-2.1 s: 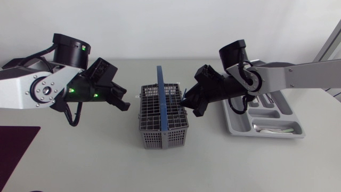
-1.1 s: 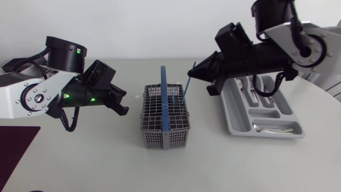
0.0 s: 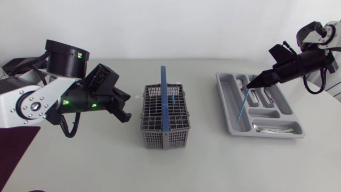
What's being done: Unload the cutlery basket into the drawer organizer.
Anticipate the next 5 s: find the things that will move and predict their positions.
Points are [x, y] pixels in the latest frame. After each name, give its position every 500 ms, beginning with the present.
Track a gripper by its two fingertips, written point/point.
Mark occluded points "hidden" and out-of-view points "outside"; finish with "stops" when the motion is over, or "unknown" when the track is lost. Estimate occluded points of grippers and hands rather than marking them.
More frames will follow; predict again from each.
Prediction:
blue chopstick: [244, 101] [240, 104] [236, 106] [232, 108] stops
blue chopstick: [174, 102] [174, 102] [174, 102] [174, 102] [174, 102] [173, 101] [172, 103] [169, 107] stops
robot's left gripper: [130, 101]/[134, 104] [130, 101]/[134, 104] [131, 102]/[135, 106] [136, 108]/[140, 112] [144, 145]/[146, 150] [150, 149]/[152, 155] [135, 136]/[138, 141] [128, 122]/[131, 125] [125, 110]/[128, 113] stops
robot's right gripper: [247, 88]/[247, 88] [237, 93]/[237, 93] [231, 89]/[235, 89] [206, 95]/[213, 91] [183, 83]/[190, 80] [175, 83]/[181, 81] [179, 93]/[185, 90] [187, 105]/[193, 100] [180, 108]/[187, 98] [168, 112]/[173, 101] [164, 110]/[168, 101]

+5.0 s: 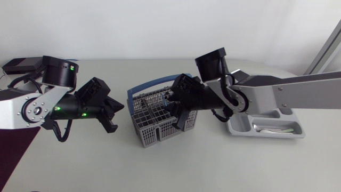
blue chopstick: [167, 108] [166, 107] [167, 98] [194, 75] [232, 76] [236, 97] [234, 107] stops
robot's left gripper: [123, 110]/[126, 114] [124, 113]/[127, 117] [124, 115]/[127, 119] [124, 115]/[126, 119] [125, 117]/[128, 121] [126, 117]/[129, 121] [127, 117]/[129, 122] [130, 120]/[132, 124] [130, 120]/[133, 124] [132, 109]/[135, 112] [133, 105]/[136, 109]
robot's right gripper: [164, 110]/[168, 101] [163, 106]/[163, 105] [163, 93]/[163, 93] [175, 80]/[175, 80] [238, 65]/[238, 65] [237, 86]/[237, 86] [230, 90]/[234, 91] [203, 80]/[207, 79] [194, 107]/[194, 107] [194, 116]/[194, 116] [194, 113]/[194, 113]

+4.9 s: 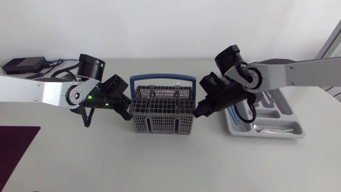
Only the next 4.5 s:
robot's left gripper: [133, 105]/[136, 109] [133, 105]/[136, 108] [126, 100]/[129, 103] [113, 97]/[117, 100] [135, 125]/[138, 129] [137, 118]/[139, 122] [130, 108]/[133, 112] [93, 94]/[112, 110] [62, 91]/[89, 106] [50, 110]/[79, 117]
robot's right gripper: [194, 114]/[194, 114] [194, 112]/[194, 112] [205, 99]/[205, 99] [224, 100]/[230, 96] [219, 104]/[223, 101] [220, 103]/[224, 101] [227, 100]/[232, 96] [246, 101]/[272, 87] [271, 103]/[305, 90] [270, 114]/[304, 109]

